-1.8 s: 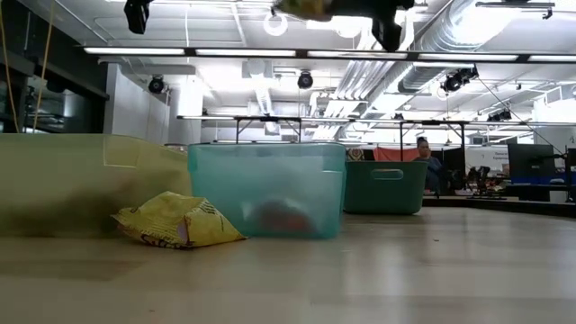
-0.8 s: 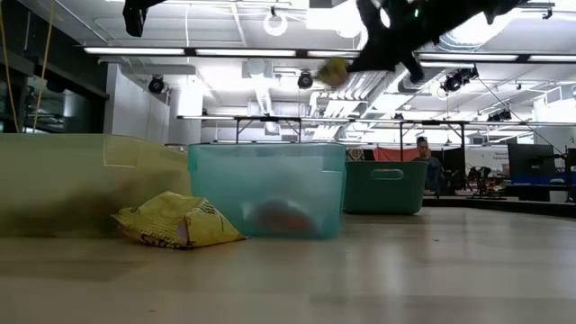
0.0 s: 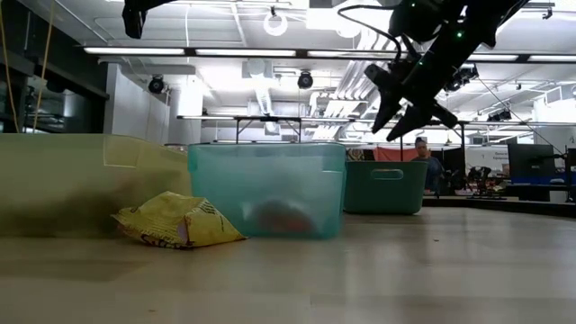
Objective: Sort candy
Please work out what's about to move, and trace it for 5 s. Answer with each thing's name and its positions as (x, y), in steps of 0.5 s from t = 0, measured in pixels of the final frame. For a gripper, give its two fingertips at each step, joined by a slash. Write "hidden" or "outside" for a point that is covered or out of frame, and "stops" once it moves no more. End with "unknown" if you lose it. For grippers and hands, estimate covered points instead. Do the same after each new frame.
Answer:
small yellow candy packet: hidden hidden hidden hidden hidden hidden (282, 103) (296, 56) (303, 11) (298, 1) (293, 0)
robot's right gripper: (373, 133)/(386, 140) (319, 68)/(337, 85) (284, 140)/(305, 143) (290, 191)/(312, 191) (292, 208)/(315, 207) (300, 198)/(301, 198) (285, 124)/(285, 124) (305, 96)/(305, 96) outside outside outside

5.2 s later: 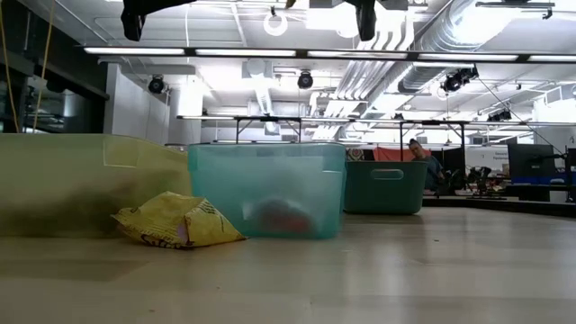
small yellow candy packet: (292, 0) (332, 81) (373, 162) hidden hidden hidden hidden hidden hidden hidden hidden
robot's right gripper: outside (371, 99)/(371, 99) (368, 141)/(374, 143) (336, 122)/(354, 138) outside outside outside outside outside outside outside/(294, 9)

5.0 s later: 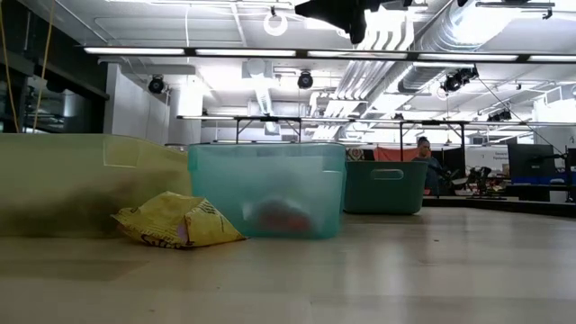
crinkled yellow candy bag: (176, 221) (176, 221) (176, 221) (176, 205) (175, 122) (175, 56) hidden (205, 3) (212, 7) (216, 11) (219, 15)
robot's left gripper: outside (169, 102)/(118, 96) (204, 136)/(154, 127) (199, 192)/(146, 203) (177, 209)/(169, 211) (194, 7)/(194, 7) outside outside outside (217, 2)/(217, 2) (220, 10)/(220, 10)
robot's right gripper: outside/(294, 9) outside/(294, 10) outside/(296, 16) outside/(296, 17) outside/(296, 18) outside/(296, 20) outside outside outside outside outside/(240, 8)

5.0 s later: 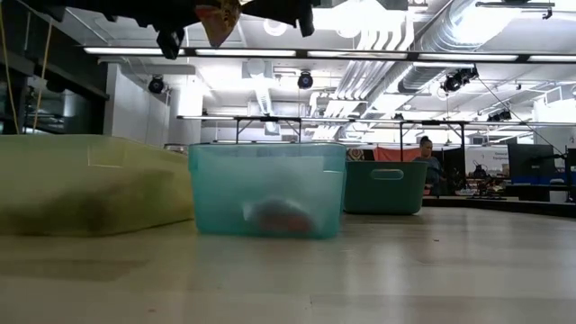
crinkled yellow candy bag: (219, 15) (222, 19) (225, 20) (248, 24) (337, 74) (390, 119) (388, 155) (387, 177) stops
robot's left gripper: (220, 10)/(220, 10) (225, 13)/(225, 13) (225, 14)/(225, 12) (215, 36)/(211, 17) (191, 56)/(189, 38) (197, 46)/(197, 24) (201, 30)/(200, 7) (201, 27)/(199, 2) outside (154, 3)/(154, 3) (151, 28)/(151, 28)
robot's right gripper: outside/(240, 8) outside/(237, 7) outside outside (344, 60)/(344, 60) (384, 84)/(384, 84) (370, 123)/(371, 123) (364, 61)/(373, 80) (375, 3)/(375, 6) outside outside

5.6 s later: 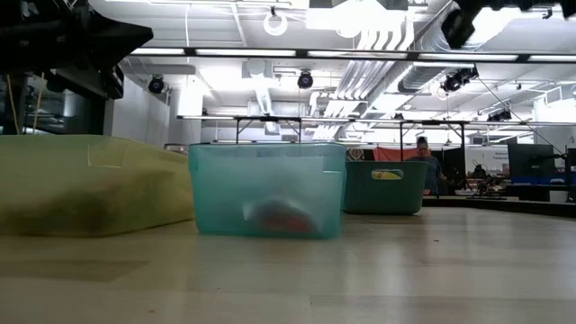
robot's left gripper: (153, 35)/(153, 35) (153, 35)/(153, 35) (153, 34)/(153, 34) (153, 34)/(153, 34) (146, 31)/(146, 31) (140, 66)/(140, 66) stops
robot's right gripper: outside (448, 22)/(448, 22) (446, 49)/(446, 49) (445, 84)/(445, 84) (452, 76)/(452, 76) (452, 80)/(452, 80) stops

